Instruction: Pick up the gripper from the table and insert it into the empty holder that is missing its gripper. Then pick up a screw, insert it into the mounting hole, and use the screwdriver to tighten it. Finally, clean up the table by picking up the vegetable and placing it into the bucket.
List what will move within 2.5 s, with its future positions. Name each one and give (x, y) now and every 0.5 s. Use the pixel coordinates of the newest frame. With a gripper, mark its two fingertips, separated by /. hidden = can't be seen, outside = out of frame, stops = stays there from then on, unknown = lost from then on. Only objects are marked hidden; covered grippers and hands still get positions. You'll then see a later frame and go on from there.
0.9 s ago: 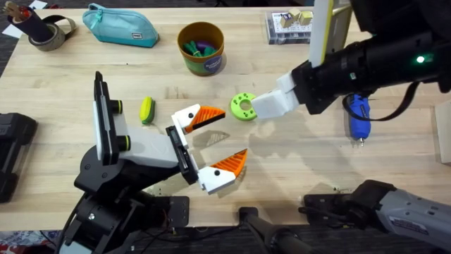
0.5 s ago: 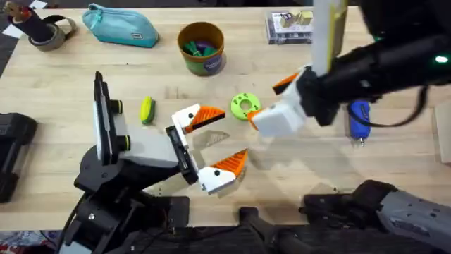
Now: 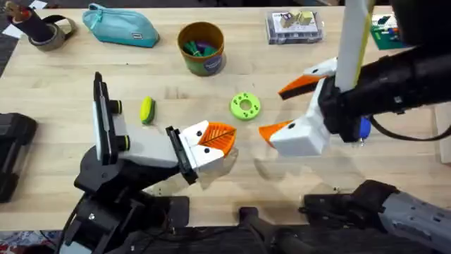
right gripper: (259, 128)/(279, 95) (323, 94)/(358, 86) (330, 95)/(363, 95) (336, 97)/(369, 103) (336, 98)/(371, 106) (336, 99)/(372, 106)

